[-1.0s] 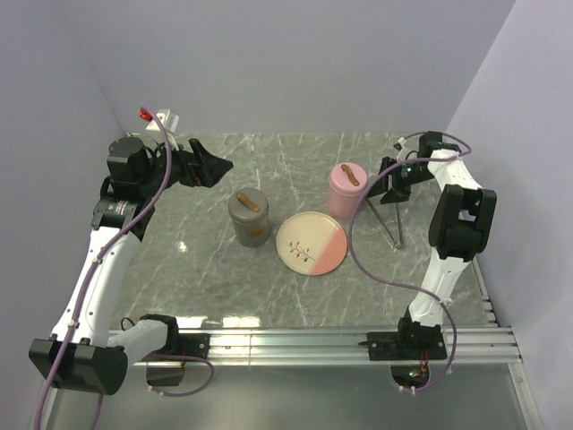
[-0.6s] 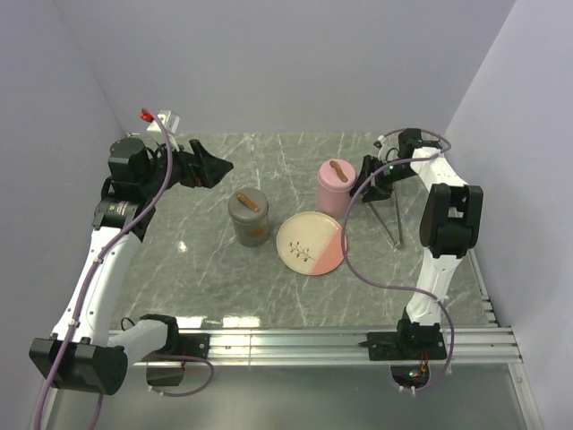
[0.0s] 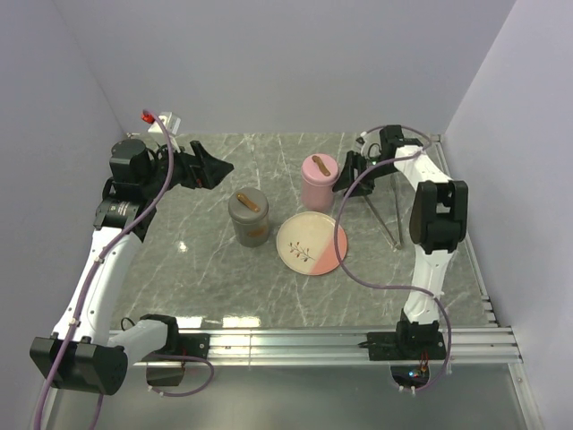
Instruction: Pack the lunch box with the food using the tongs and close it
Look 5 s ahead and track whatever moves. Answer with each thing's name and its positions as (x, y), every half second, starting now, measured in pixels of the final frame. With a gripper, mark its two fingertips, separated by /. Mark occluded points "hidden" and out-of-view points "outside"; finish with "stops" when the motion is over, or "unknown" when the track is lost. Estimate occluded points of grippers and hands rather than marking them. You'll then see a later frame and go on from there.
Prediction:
pink lidded container: (319, 182) (319, 182) (309, 184) (298, 188) (281, 192) (276, 195) (270, 203) (260, 220) (256, 232) (256, 237) (256, 239)
grey lidded container: (250, 217) (250, 217) (250, 217) (250, 217) (250, 217) (248, 218) (240, 225) (226, 240) (219, 246) stops
robot's left gripper: (208, 161)/(232, 165) (208, 161)/(232, 165) (207, 161)/(231, 164) (205, 161)/(230, 165) (204, 165)/(228, 167) (203, 168)/(226, 170) (198, 171)/(222, 171) (191, 172)/(214, 171) stops
robot's right gripper: (334, 190)/(344, 196) (348, 165)/(355, 175) (337, 159)/(341, 170) (313, 161)/(317, 171) (291, 175)/(296, 186) (282, 180)/(287, 190) (264, 184)/(269, 194) (249, 202)/(255, 212) (246, 216)/(252, 225) stops

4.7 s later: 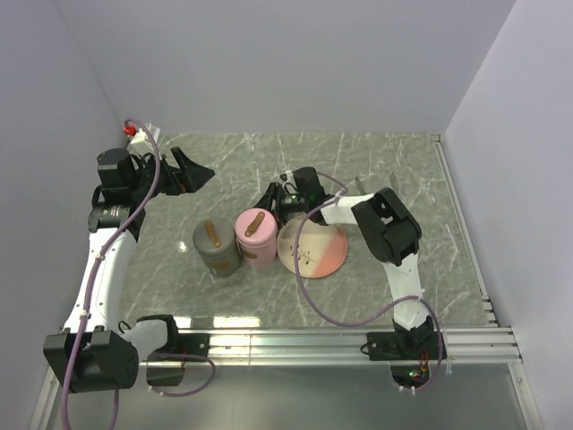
robot's left gripper: (190, 173)/(213, 171) (191, 175)/(213, 174) (186, 192)/(209, 197) (186, 199)/(208, 205) (187, 202)/(209, 205) (184, 205)/(207, 209) (185, 212)/(200, 217) (201, 216)/(214, 220) (208, 224)/(219, 228) stops
robot's right gripper: (247, 216)/(253, 225) (248, 216)/(255, 225) (275, 172)/(286, 172) (268, 216)/(280, 202) (259, 234)/(269, 218) (258, 241)/(267, 226) (257, 241)/(266, 226) (260, 232)/(271, 219) (257, 235)/(267, 223) stops

